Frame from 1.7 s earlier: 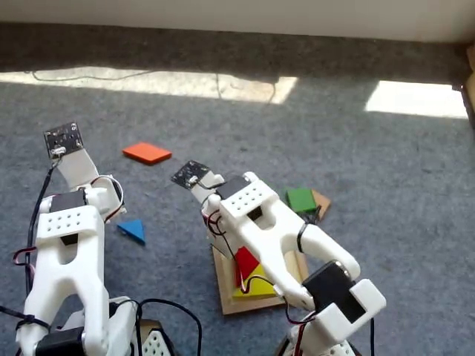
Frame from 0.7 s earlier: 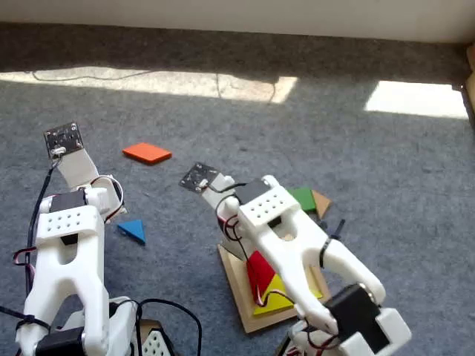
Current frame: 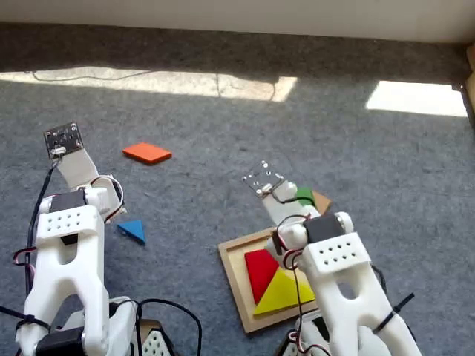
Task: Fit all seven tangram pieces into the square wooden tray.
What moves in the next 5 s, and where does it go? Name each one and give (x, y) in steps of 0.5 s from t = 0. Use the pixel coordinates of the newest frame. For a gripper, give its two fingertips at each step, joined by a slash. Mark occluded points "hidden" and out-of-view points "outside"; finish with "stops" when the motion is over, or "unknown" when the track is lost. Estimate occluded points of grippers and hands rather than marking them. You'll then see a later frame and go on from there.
square wooden tray: (273, 274) (267, 260) (260, 246) (250, 217) (249, 214) (249, 214) (247, 214) (240, 216) (246, 225) stops
large red triangle: (263, 267) (256, 254) (249, 241) (240, 211) (237, 208) (237, 208) (235, 207) (228, 204) (236, 212) stops
large yellow triangle: (284, 293) (278, 278) (272, 263) (260, 237) (258, 233) (257, 233) (253, 233) (239, 235) (243, 245) stops
green square: (301, 200) hidden hidden hidden hidden hidden (298, 183) (302, 183) (308, 187) stops
left gripper: (113, 221)/(121, 217) (113, 221)/(121, 217) (113, 221)/(121, 217) (113, 221)/(121, 217) (113, 221)/(121, 217) (113, 221)/(121, 217) (113, 221)/(121, 217) (112, 221)/(121, 216) (121, 219)/(132, 217) (176, 219)/(193, 226) (220, 218)/(243, 232)
right gripper: (281, 265)/(289, 259) (271, 243)/(280, 239) (261, 222)/(270, 219) (254, 194)/(263, 191) (270, 214)/(280, 212) (280, 228)/(289, 226) (283, 242)/(292, 240) (267, 258)/(277, 255) (278, 263)/(287, 260) (309, 251)/(317, 252) (333, 241)/(341, 246)

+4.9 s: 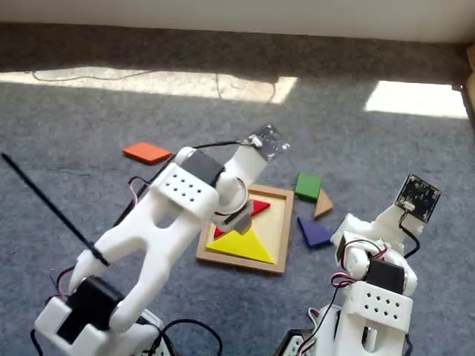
square wooden tray: (246, 225) (246, 225) (246, 225) (246, 225) (246, 225) (246, 218) (246, 210) (246, 209) (246, 209) (246, 209) (251, 198)
large red triangle: (236, 212) (236, 212) (236, 212) (236, 212) (241, 205) (253, 200) (255, 191) (254, 193) (255, 194) (256, 195) (260, 184)
large yellow triangle: (243, 245) (243, 245) (243, 245) (246, 243) (243, 241) (239, 238) (237, 229) (239, 229) (240, 229) (241, 229) (244, 216)
left gripper: (220, 220)/(243, 234) (222, 210)/(245, 226) (224, 201)/(248, 217) (225, 200)/(250, 221) (229, 201)/(250, 221) (238, 198)/(250, 217) (241, 187)/(251, 200) (242, 169)/(262, 179) (243, 177)/(265, 192) (245, 185)/(268, 205) (247, 179)/(263, 200)

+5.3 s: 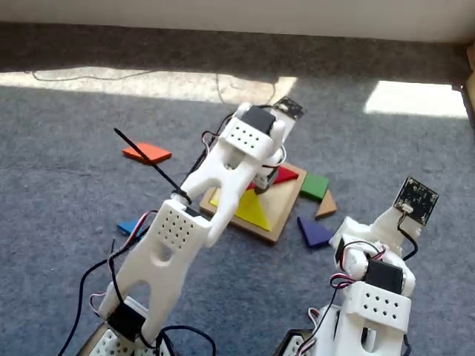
square wooden tray: (254, 190) (262, 170) (274, 130) (265, 126) (238, 161) (215, 193) (215, 200) (216, 201) (216, 192) (216, 187) (216, 187)
large red triangle: (263, 176) (272, 154) (284, 110) (275, 102) (246, 138) (219, 172) (217, 180) (217, 182) (211, 174) (205, 169) (203, 168)
large yellow triangle: (246, 206) (254, 189) (265, 157) (257, 157) (232, 189) (213, 215) (215, 219) (215, 220) (213, 208) (212, 201) (212, 201)
left gripper: (249, 174)/(259, 194) (256, 156)/(266, 175) (265, 122)/(274, 138) (254, 120)/(264, 134) (226, 151)/(240, 165) (204, 177)/(222, 191) (203, 181)/(226, 193) (204, 179)/(231, 191) (201, 170)/(222, 182) (195, 167)/(217, 175) (195, 168)/(222, 175)

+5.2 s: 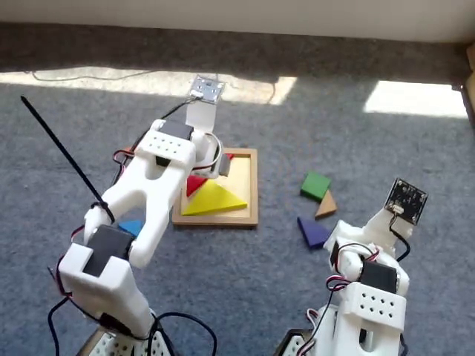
large red triangle: (203, 168) (206, 170) (206, 179) (206, 181) (206, 179) (209, 175) (205, 160) stops
large yellow triangle: (212, 201) (213, 202) (211, 209) (210, 211) (210, 211) (210, 210) (217, 188) (218, 182) stops
left gripper: (196, 169)/(226, 176) (191, 170)/(218, 182) (195, 169)/(222, 182) (192, 165)/(217, 182) (192, 169)/(220, 188) (193, 169)/(217, 187) (193, 155)/(212, 170) (196, 164)/(217, 174) (198, 171)/(225, 180) (180, 161)/(209, 166) (181, 156)/(211, 159)

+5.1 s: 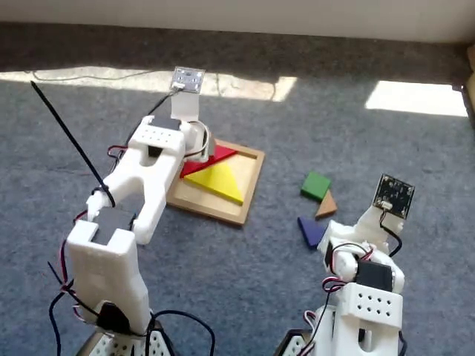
square wooden tray: (215, 178) (215, 178) (215, 178) (212, 186) (210, 192) (209, 195) (209, 195) (204, 206) stops
large red triangle: (204, 156) (199, 173) (197, 176) (194, 183) (192, 188) (191, 191) (191, 192) (187, 202) stops
large yellow triangle: (218, 182) (212, 194) (211, 197) (207, 206) (204, 212) (203, 215) (203, 215) (198, 225) stops
left gripper: (183, 155)/(212, 158) (180, 168)/(206, 176) (184, 157)/(212, 165) (184, 162)/(211, 171) (176, 163)/(200, 173) (168, 164)/(193, 173) (176, 170)/(203, 179) (167, 168)/(195, 180) (142, 190)/(165, 197) (115, 218)/(129, 218) (97, 237)/(107, 234)
right gripper: (323, 248)/(332, 251) (323, 248)/(332, 251) (323, 248)/(332, 251) (323, 248)/(332, 251) (323, 248)/(332, 251) (323, 248)/(331, 252) (321, 252)/(330, 255) (321, 252)/(330, 256) (307, 246)/(317, 246) (291, 238)/(301, 235) (268, 230)/(279, 222)

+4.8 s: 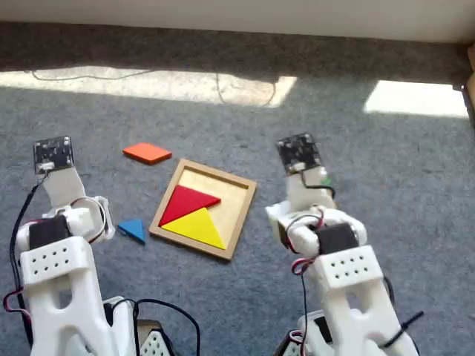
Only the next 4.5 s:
square wooden tray: (203, 208) (203, 208) (203, 208) (199, 213) (188, 214) (181, 214) stops
large red triangle: (186, 204) (186, 204) (186, 204) (181, 207) (162, 203) hidden hidden hidden (129, 194) (127, 190)
large yellow triangle: (197, 228) (197, 228) (197, 228) (193, 232) (181, 234) hidden hidden hidden (174, 234) (174, 234)
small blue triangle: (134, 230) (134, 230) (134, 230) (133, 230) (125, 226) (120, 224) stops
left gripper: (98, 234)/(108, 231) (96, 242)/(106, 238) (93, 249)/(103, 245) (93, 251)/(103, 247) (94, 251)/(103, 247) (91, 252)/(100, 248) (90, 240)/(106, 236) (91, 219)/(119, 214) (92, 197)/(132, 193) (103, 184)/(147, 183)
right gripper: (281, 233)/(291, 228) (250, 225)/(262, 215) (220, 217)/(233, 201) (204, 217)/(213, 198) (175, 210)/(181, 195) (139, 219)/(145, 204) (154, 235)/(162, 219) (202, 245)/(211, 231) (250, 255)/(261, 244) (261, 259)/(272, 249)

